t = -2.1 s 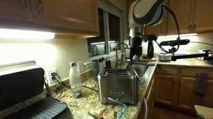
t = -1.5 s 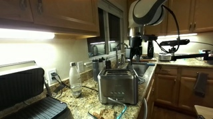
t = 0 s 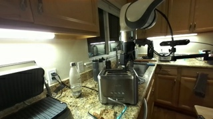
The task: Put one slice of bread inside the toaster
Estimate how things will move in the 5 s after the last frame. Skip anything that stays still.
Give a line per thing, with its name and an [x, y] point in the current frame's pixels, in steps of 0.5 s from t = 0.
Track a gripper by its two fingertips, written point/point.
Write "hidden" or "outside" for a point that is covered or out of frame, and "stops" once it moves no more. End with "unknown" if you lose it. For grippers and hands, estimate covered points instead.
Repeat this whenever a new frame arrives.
gripper: [132, 67]/[125, 71] [126, 70]/[120, 75] [123, 73]/[118, 79] [121, 75]/[116, 82] [119, 78]/[115, 86] [115, 84]/[110, 93] [111, 87]/[106, 96] [110, 88]/[105, 98] [111, 94]/[105, 105] [111, 101]/[104, 114] [109, 102]/[102, 115]

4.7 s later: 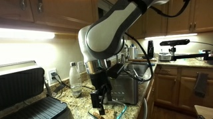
slice of bread: [104, 115] [104, 115] [104, 115] [104, 115] [104, 115] [104, 115] [104, 116] [103, 116] [103, 114] [102, 108] [101, 100]
gripper: [110, 101]/[103, 114] [109, 103]/[102, 116] [107, 105]/[100, 118] [106, 107]/outside [106, 108]/outside [106, 109]/outside [104, 112]/outside [102, 114]/[101, 116] [103, 111]/[102, 113] [101, 104]/[100, 105] [100, 95]/[99, 96]

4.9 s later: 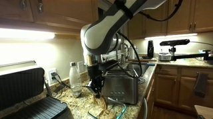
slice of bread: [100, 101] [101, 96] [105, 89] [108, 82] [111, 78] [113, 75] [114, 71] [118, 67] [120, 66] [123, 65] [121, 64]
gripper: [100, 97]/[98, 98] [101, 91]/[100, 92] [104, 86]/[103, 87] [109, 78]/[107, 79] [113, 72]/[112, 73] [114, 71]/[113, 72] [115, 68]/[114, 69] [118, 63]/[118, 64] [121, 62]/[121, 63] stops

